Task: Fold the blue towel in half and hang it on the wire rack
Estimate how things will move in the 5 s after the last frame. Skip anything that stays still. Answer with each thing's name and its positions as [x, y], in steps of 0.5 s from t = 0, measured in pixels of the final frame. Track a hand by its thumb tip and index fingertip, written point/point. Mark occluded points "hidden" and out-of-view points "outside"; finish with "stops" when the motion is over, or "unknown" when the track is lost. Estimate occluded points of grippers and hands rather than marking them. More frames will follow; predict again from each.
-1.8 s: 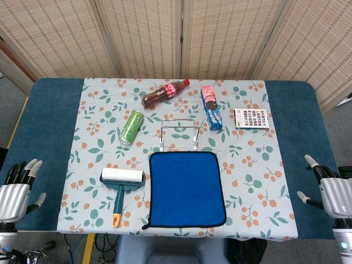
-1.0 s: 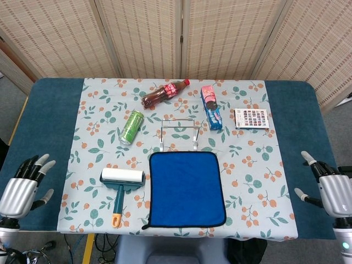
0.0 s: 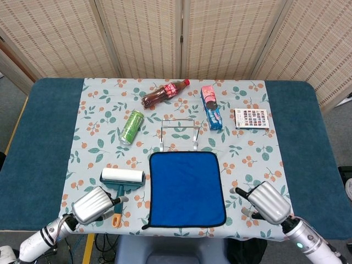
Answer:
left robot hand: [113, 212]/[128, 200] [130, 222]/[145, 211] [137, 224]/[152, 215] [141, 224]/[155, 214] [145, 224]/[158, 214] [149, 224]/[161, 215] [152, 222]/[159, 217] [154, 221]/[157, 220] stops
right robot hand: [243, 210]/[231, 191] [237, 215]/[225, 198] [238, 216]/[227, 199] [239, 216]/[228, 199] [239, 215]/[229, 198] [241, 215]/[231, 197] [240, 214]/[231, 196] [240, 213]/[231, 196] [230, 220]/[220, 206] [224, 221]/[216, 212] [220, 219]/[216, 215]

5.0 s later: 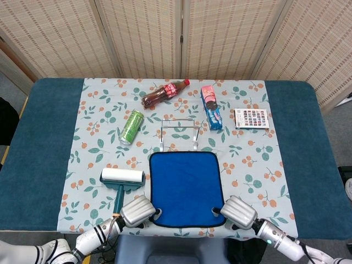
blue and gray towel: [186, 190] [186, 190] [186, 189] [185, 186] [185, 178] [184, 174] [184, 171] [183, 170] stops
left robot hand: [153, 219]/[156, 218] [152, 219]/[155, 218] [152, 218]/[155, 217] [152, 211]/[155, 210] [153, 191]/[156, 189] [149, 180]/[150, 178] [144, 170]/[145, 167] [140, 163]/[143, 160] [141, 160]/[144, 154] [135, 157]/[140, 144] [126, 152]/[131, 135]
right robot hand: [220, 219]/[216, 215] [218, 217]/[215, 214] [216, 216]/[213, 212] [217, 212]/[217, 210] [215, 195]/[215, 192] [214, 186]/[214, 182] [213, 177]/[212, 172] [212, 171]/[210, 165] [211, 168]/[208, 158] [210, 162]/[202, 143] [210, 159]/[201, 137]

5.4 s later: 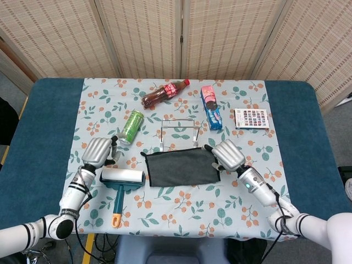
blue and gray towel: [183, 168] [183, 168] [183, 168] [183, 168] [183, 168] [182, 167] [182, 167] [183, 163] [193, 149] [195, 139] [190, 134]
left robot hand: [119, 153]/[125, 136] [102, 155]/[108, 137] [102, 156]/[106, 139] [101, 156]/[104, 140] [99, 156]/[102, 140] [97, 157]/[101, 139] [93, 156]/[96, 138] [86, 154]/[89, 136] [80, 155]/[84, 136] [78, 156]/[81, 137] [76, 157]/[79, 138]
right robot hand: [213, 164]/[202, 148] [226, 172]/[217, 163] [223, 172]/[212, 160] [218, 170]/[209, 161] [215, 168]/[207, 161] [211, 164]/[207, 162] [210, 162]/[207, 160] [207, 153]/[204, 151] [200, 136]/[197, 133] [195, 123]/[191, 119] [190, 113]/[185, 107]

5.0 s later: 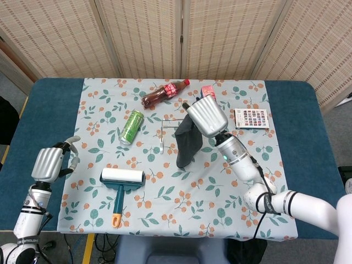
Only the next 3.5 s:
blue and gray towel: [190, 134] [179, 127] [177, 124] [177, 124] [177, 134] stops
left robot hand: [76, 157]/[79, 138] [69, 160]/[72, 140] [68, 160]/[71, 141] [67, 161]/[70, 141] [67, 161]/[69, 141] [62, 157]/[64, 137] [49, 158]/[50, 137] [40, 169]/[39, 144]
right robot hand: [190, 113]/[185, 107] [178, 102]/[172, 95] [176, 97]/[170, 89] [176, 97]/[169, 87] [177, 97]/[169, 73] [191, 105]/[182, 80] [246, 132]/[243, 114] [296, 172]/[299, 155]

